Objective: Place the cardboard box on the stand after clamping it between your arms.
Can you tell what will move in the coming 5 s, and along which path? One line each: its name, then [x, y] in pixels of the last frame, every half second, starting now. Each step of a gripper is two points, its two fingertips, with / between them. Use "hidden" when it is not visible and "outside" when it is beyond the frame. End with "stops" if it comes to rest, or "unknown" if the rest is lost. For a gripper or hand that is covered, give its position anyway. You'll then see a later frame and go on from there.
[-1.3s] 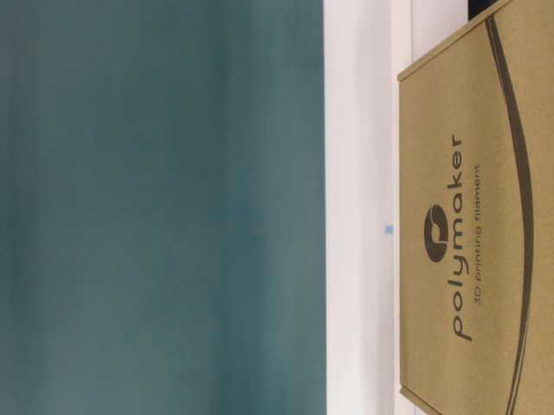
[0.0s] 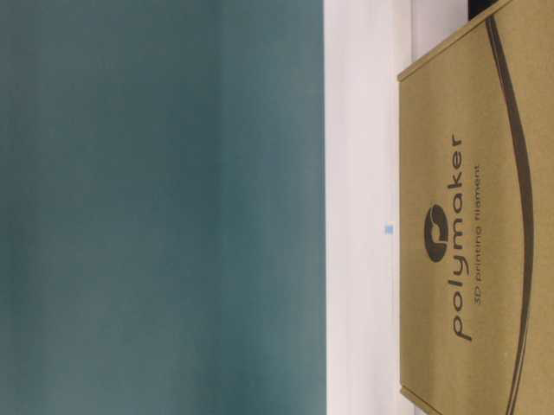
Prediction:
brown Polymaker cardboard box: [541, 235] [541, 237] [541, 237] [521, 230] [427, 224] [326, 223] [311, 228] [308, 226] [305, 228] [303, 231] [309, 233]
left gripper: outside outside outside outside outside outside [319, 401]/[315, 396] [327, 384]/[323, 379] [325, 377]/[322, 372] [320, 372]/[317, 367] [326, 366]/[322, 361]
right gripper: outside outside [530, 20]/[524, 27] [515, 17]/[509, 24] [430, 12]/[425, 19] [335, 18]/[330, 25] [328, 47]/[323, 53] [324, 63]/[319, 69] [328, 76]/[323, 82] [333, 89]/[328, 95] [334, 100]/[330, 105]

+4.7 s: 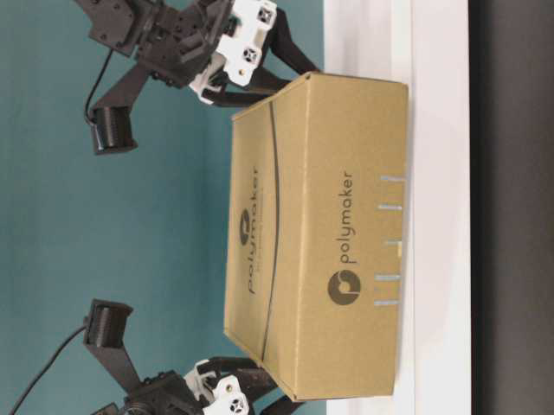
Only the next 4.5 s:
brown Polymaker cardboard box: [303, 231] [313, 235] stops
left gripper: [318, 370]/[314, 365] [331, 364]/[327, 359] [332, 361]/[329, 355] [321, 395]/[317, 389] outside outside outside outside outside outside
right gripper: [333, 93]/[329, 99] [335, 105]/[331, 110] [332, 102]/[328, 107] [322, 57]/[317, 65] [268, 22]/[262, 29] outside outside outside outside outside

